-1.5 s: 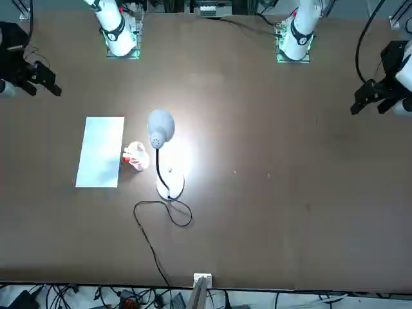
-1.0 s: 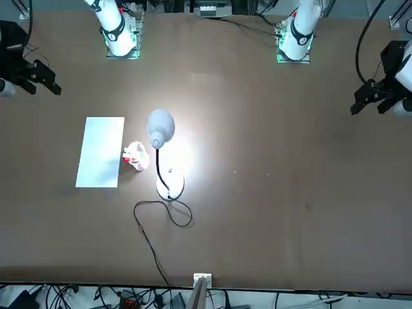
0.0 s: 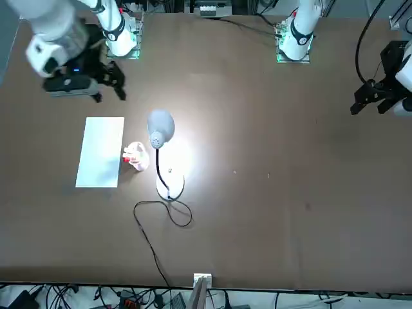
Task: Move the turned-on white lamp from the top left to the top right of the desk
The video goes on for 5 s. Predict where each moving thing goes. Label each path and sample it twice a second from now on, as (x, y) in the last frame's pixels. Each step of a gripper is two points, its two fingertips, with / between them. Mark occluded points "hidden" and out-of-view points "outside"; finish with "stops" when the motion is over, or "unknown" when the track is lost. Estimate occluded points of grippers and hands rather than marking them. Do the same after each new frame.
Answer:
white gooseneck desk lamp: (165, 154) (165, 154) (165, 154) (165, 154) (165, 154) (165, 154) (165, 154) (165, 154) (161, 152) (137, 160) (102, 172)
left gripper: (99, 102)/(124, 100) (116, 112)/(140, 110) (133, 122)/(157, 121) (142, 132)/(166, 131) (144, 141)/(167, 139) (146, 148)/(168, 147) (147, 149)/(169, 148) (149, 150)/(167, 150) (140, 152)/(159, 154) (106, 161)/(126, 168) (81, 167)/(101, 178)

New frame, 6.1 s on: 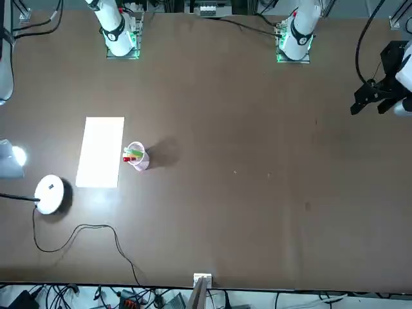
white gooseneck desk lamp: (27, 176) (31, 175) (34, 174) (36, 175) (37, 177) stops
left gripper: outside outside (0, 175)/(2, 191) (1, 176)/(3, 191) (2, 177)/(5, 193) (4, 179)/(8, 194) (3, 178)/(7, 195) (2, 178)/(7, 195) outside outside (21, 104)/(48, 106)

